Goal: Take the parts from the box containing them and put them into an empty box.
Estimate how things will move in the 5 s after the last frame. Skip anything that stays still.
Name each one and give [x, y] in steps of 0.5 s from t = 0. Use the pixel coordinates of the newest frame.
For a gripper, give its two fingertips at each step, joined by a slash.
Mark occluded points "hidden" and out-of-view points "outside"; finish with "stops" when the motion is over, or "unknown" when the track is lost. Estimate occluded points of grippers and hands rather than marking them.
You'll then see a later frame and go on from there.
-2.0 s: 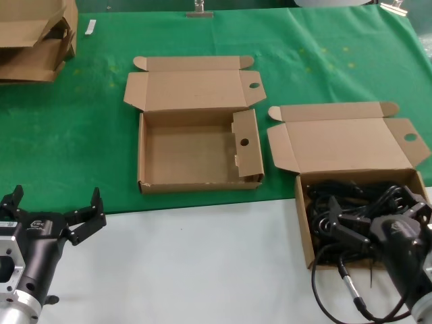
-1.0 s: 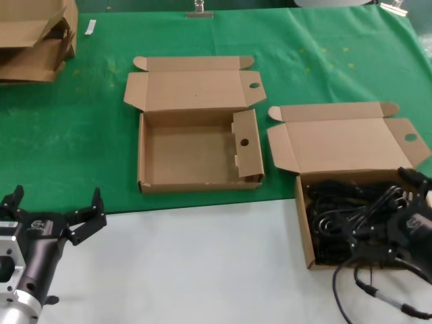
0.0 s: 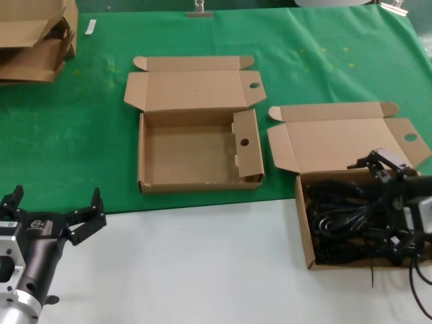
bundled black power cord: [361, 213] [361, 213] [361, 213] [361, 215] [362, 218] [363, 214] [365, 211] [341, 196] [261, 157] [200, 135] [190, 137]
bundled black power cord: [361, 225] [361, 225] [361, 225] [361, 225] [358, 222] [355, 221] [353, 226] stops
robot's right gripper: [366, 235]/[350, 171] [359, 233]/[339, 170] [362, 242]/[344, 188] [361, 238]/[348, 202] [360, 231]/[355, 215] [355, 218]/[352, 205] [356, 212]/[353, 202] [354, 205]/[352, 196] [260, 159]/[258, 150] [190, 133]/[188, 124] [190, 134]/[188, 125]

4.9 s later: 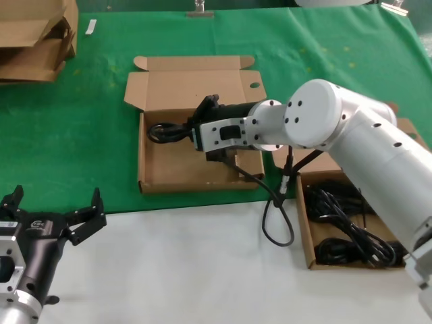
bundled black power cord: [190, 132] [188, 160] [189, 156] stops
robot's right gripper: [188, 134]/[187, 126] [197, 147]/[194, 130] [230, 124]/[234, 84] [237, 131]/[253, 68] [233, 144]/[268, 77] [244, 151]/[293, 96] [269, 163]/[329, 123] [306, 183]/[373, 161] [333, 200]/[402, 189] stops

